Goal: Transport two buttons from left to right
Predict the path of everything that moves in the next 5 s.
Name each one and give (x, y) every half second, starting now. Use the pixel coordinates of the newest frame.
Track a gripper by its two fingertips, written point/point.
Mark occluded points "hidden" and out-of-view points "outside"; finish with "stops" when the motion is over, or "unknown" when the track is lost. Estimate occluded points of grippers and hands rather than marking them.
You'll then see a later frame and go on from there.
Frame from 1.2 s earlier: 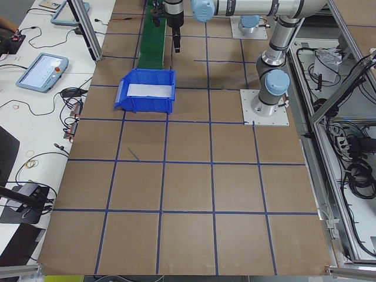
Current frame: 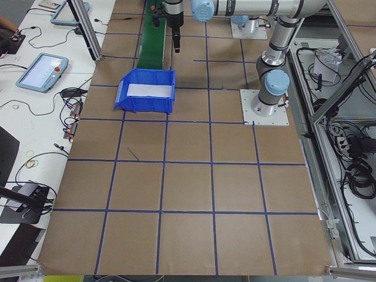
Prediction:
red push button: (153, 9) (153, 8) (153, 6) (154, 5) (154, 4) (154, 3) (154, 2) (154, 1) hidden hidden hidden
robot's right gripper: outside outside outside outside outside (160, 2)/(147, 2) (159, 5)/(148, 5) (158, 6)/(149, 6) (156, 6)/(151, 6) outside outside

